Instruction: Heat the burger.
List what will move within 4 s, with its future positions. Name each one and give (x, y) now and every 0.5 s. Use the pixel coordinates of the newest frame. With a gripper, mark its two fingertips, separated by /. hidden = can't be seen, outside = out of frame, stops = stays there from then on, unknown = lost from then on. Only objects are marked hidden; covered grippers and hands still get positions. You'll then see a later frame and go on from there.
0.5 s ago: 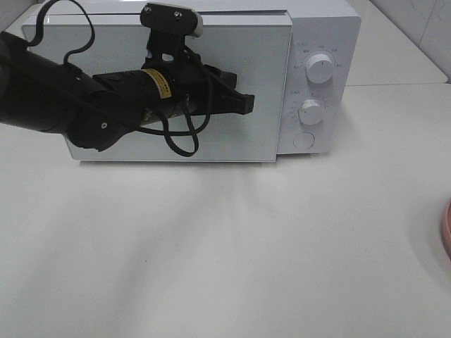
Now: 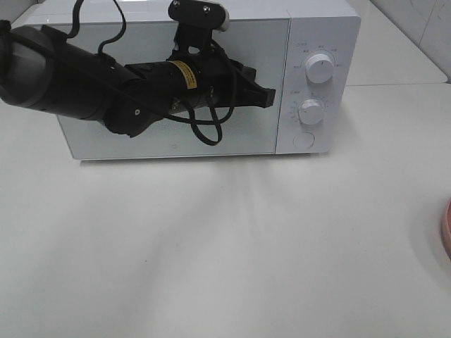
black robot gripper: (273, 98)/(255, 75) (257, 137)/(243, 119) (242, 176)/(230, 163) (215, 220)/(203, 206) outside outside outside outside outside

